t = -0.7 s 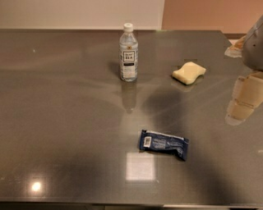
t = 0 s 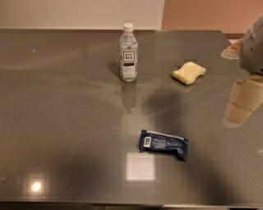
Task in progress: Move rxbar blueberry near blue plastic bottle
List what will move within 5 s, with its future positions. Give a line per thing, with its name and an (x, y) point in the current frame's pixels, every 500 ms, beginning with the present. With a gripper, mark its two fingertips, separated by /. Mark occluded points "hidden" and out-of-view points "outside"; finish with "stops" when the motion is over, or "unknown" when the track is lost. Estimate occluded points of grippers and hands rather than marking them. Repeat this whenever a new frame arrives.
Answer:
dark blue snack bar: (164, 144) (164, 144) (164, 144) (164, 144) (164, 144) (164, 144) (164, 144) (164, 144) (164, 144) (164, 142) (165, 136)
robot gripper: (223, 55)/(229, 125) (204, 67)/(214, 138) (187, 79)/(198, 151) (173, 91)/(187, 162) (166, 98)/(182, 168) (162, 104)/(180, 171) (162, 107)/(180, 173) (162, 115)/(177, 170) (162, 124)/(174, 163) (164, 129)/(172, 154) (166, 125)/(173, 143)

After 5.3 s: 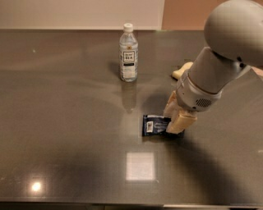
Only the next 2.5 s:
dark blue snack bar: (164, 126) (160, 113) (152, 95) (147, 87) (145, 84) (143, 88)
robot gripper: (165, 115)/(171, 132) (159, 101)/(162, 108) (150, 84)/(153, 89) (144, 77)/(146, 82) (142, 74)/(144, 78) (142, 71)/(143, 84)

